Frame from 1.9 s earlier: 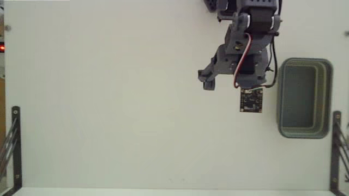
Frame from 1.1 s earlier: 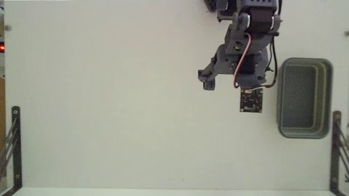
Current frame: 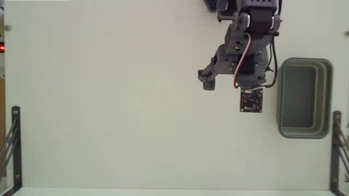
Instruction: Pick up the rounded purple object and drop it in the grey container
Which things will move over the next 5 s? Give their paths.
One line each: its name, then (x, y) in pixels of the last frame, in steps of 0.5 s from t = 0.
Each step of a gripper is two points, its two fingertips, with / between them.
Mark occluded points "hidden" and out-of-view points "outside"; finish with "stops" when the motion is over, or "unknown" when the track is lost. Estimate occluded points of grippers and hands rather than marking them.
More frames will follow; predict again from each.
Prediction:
purple ball: hidden hidden (182, 87) (190, 94) (202, 105) (212, 114) stops

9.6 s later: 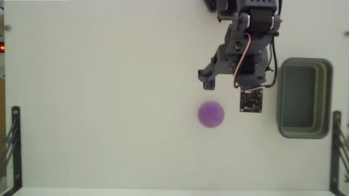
gripper: (236, 79)/(235, 34) (233, 79)/(234, 34) (231, 78)/(233, 34) (231, 78)/(233, 34) (231, 78)/(233, 34) (229, 78)/(232, 34) (230, 78)/(233, 34) (230, 78)/(233, 34) (230, 78)/(233, 34) (227, 88)/(230, 44) (225, 100)/(229, 55)

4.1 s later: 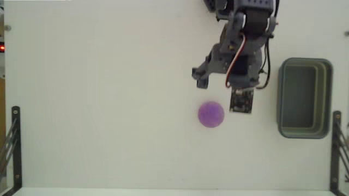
gripper: (229, 79)/(232, 35) (227, 91)/(230, 46) (225, 101)/(228, 57) (223, 110)/(227, 65) (221, 120)/(225, 76) (221, 121)/(225, 76) (221, 121)/(225, 76) (221, 123)/(224, 79) stops

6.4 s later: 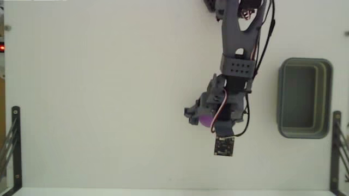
gripper: (218, 119)/(222, 77) (218, 119)/(221, 78) (217, 119)/(221, 78) (217, 119)/(221, 78) (217, 119)/(221, 79) (217, 119)/(220, 81) (217, 119)/(220, 83) (217, 119)/(220, 85) (217, 119)/(220, 87) (217, 120)/(220, 89) (217, 120)/(219, 91)

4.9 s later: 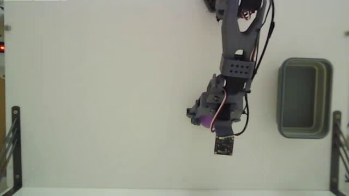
gripper: (217, 120)/(219, 90) (217, 120)/(219, 92) (217, 120)/(219, 94) (217, 120)/(219, 96) (217, 120)/(218, 98) (217, 120)/(218, 100) (216, 121)/(218, 103) (216, 121)/(218, 105) (216, 121)/(218, 105) (217, 120)/(218, 103) (218, 118)/(219, 101)

